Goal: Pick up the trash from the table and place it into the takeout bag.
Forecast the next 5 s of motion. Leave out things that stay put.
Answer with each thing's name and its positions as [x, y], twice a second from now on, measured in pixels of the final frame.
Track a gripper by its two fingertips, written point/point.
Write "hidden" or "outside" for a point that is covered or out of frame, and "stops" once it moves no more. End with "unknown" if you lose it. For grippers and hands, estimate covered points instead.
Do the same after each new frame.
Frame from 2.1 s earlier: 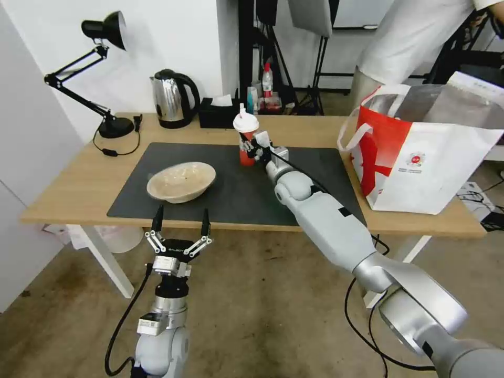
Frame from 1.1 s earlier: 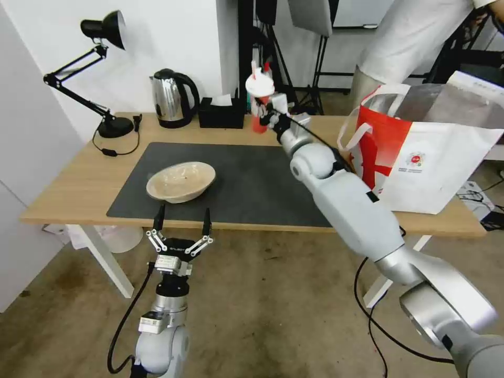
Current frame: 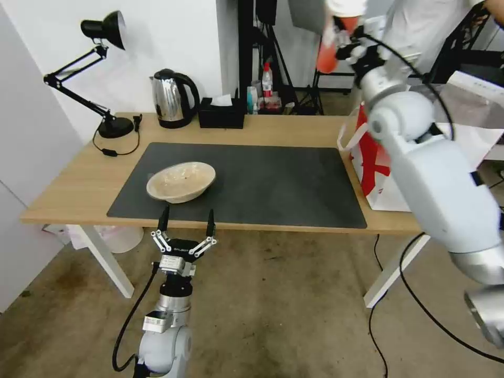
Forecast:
red drink cup with white lid: [340, 24] [400, 30] [441, 35] [448, 43] [437, 60] [427, 75] [428, 82] [430, 86] [431, 87] [421, 100] [416, 109]
robot's right gripper: [342, 15]/[339, 16] [402, 19]/[399, 20] [444, 23]/[440, 23] [450, 33]/[446, 33] [437, 50]/[434, 50] [424, 65]/[421, 65] [429, 69]/[426, 69] [430, 76]/[427, 77] [432, 75]/[429, 75] [438, 76]/[417, 80] [453, 74]/[408, 84]

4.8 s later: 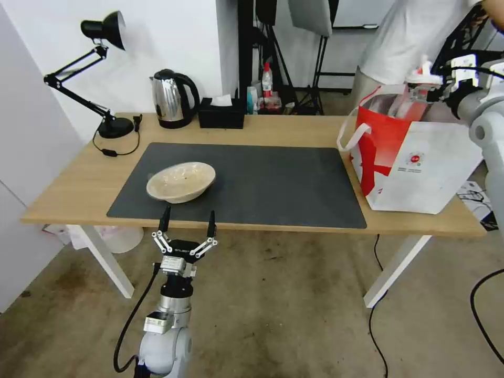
red drink cup with white lid: [415, 108] [418, 111] [421, 113] [406, 117] [389, 124] [386, 129] [385, 133] stops
robot's left gripper: [170, 207]/[211, 212] [171, 206]/[213, 211] [170, 206]/[212, 211] [168, 206]/[212, 212] [163, 203]/[208, 210] [162, 205]/[208, 211] [162, 205]/[208, 212] [157, 201]/[205, 207] [154, 198]/[202, 204] [155, 196]/[204, 203] [157, 195]/[207, 202]
robot's right gripper: [447, 75]/[410, 82] [457, 74]/[411, 84] [464, 75]/[419, 94] [434, 101]/[400, 94] [425, 117]/[395, 104] [445, 101]/[409, 91] [463, 44]/[414, 55] [455, 22]/[392, 53] [463, 76]/[393, 92] [464, 146]/[391, 149] [431, 175]/[366, 177]

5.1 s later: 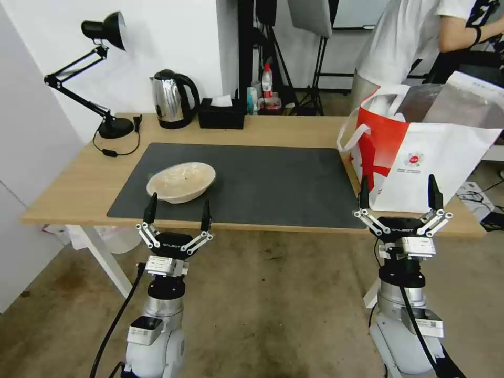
robot's left gripper: [157, 194]/[206, 201] [154, 190]/[202, 197] [157, 180]/[204, 189] [175, 164]/[216, 183] [185, 165]/[220, 190] [187, 169]/[217, 194] [185, 172]/[214, 196] [182, 174]/[211, 197] [180, 178]/[208, 200] [179, 178]/[206, 199] [176, 176]/[204, 197]
robot's right gripper: [429, 176]/[365, 178] [420, 177]/[359, 180] [420, 177]/[359, 180] [421, 177]/[360, 179] [421, 178]/[360, 180] [420, 181]/[359, 182] stops

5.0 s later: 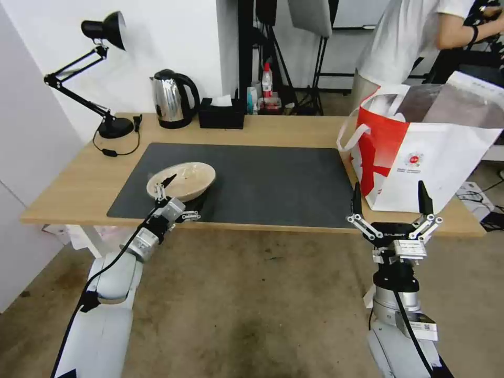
beige oval paper bowl: [181, 182] [181, 182] [181, 182] [180, 181] [174, 180] [168, 179] [170, 169] [177, 145] [195, 118] [231, 85] [274, 62]
robot's left gripper: [176, 176]/[204, 197] [175, 178]/[201, 199] [172, 177]/[199, 198] [172, 179]/[197, 198] [180, 186]/[191, 193] [183, 188]/[184, 188] [182, 181]/[183, 182] [185, 160]/[185, 160] [205, 129]/[205, 129] [242, 100]/[242, 100] [287, 79]/[287, 79]
robot's right gripper: [418, 182]/[357, 184] [416, 183]/[356, 184] [416, 183]/[355, 185] [417, 183]/[356, 185] [419, 183]/[357, 185] [419, 183]/[357, 185] [422, 181]/[359, 183] [433, 182]/[367, 184] [437, 185]/[370, 186] [443, 189]/[374, 189] [440, 194]/[369, 199]

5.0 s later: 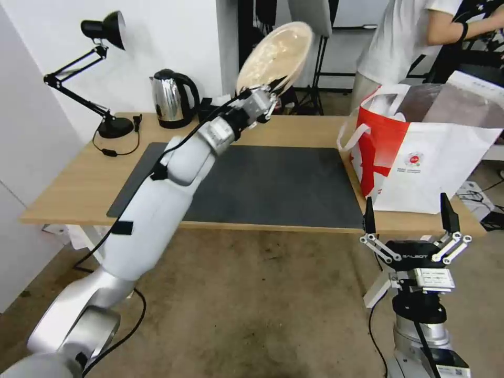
beige oval paper bowl: [274, 62] [313, 55] [344, 61] [362, 65] [375, 67] [388, 72] [401, 77] [405, 86] [404, 99] [403, 103] [398, 126]
robot's left gripper: [287, 79]/[287, 79] [320, 72]/[320, 72] [355, 82]/[356, 82] [372, 85]/[372, 85] [388, 79]/[388, 79] [404, 92]/[404, 93] [406, 102]/[406, 102] [410, 103]/[410, 103] [402, 121]/[402, 122] [400, 124]/[400, 125] [407, 111]/[406, 126]
robot's right gripper: [440, 194]/[369, 199] [436, 198]/[364, 204] [439, 199]/[366, 205] [439, 199]/[366, 204] [432, 201]/[360, 206] [436, 201]/[363, 205] [437, 200]/[364, 204] [440, 199]/[366, 203] stops

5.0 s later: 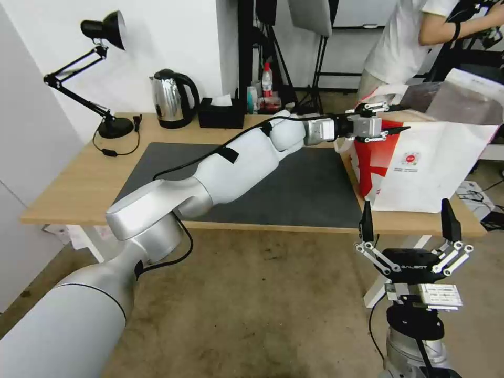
robot's left gripper: [407, 111]/[406, 126] [420, 97]/[417, 141] [445, 54]/[448, 110] outside [176, 26]/[226, 41] [132, 102]/[182, 108] [135, 157]/[186, 162] [143, 181]/[195, 186] stops
robot's right gripper: [442, 200]/[367, 203] [441, 200]/[367, 203] [438, 199]/[364, 203] [432, 194]/[362, 201] [420, 191]/[356, 200] [418, 190]/[355, 199] [416, 194]/[356, 201] [417, 198]/[358, 204] [416, 202]/[357, 207] stops

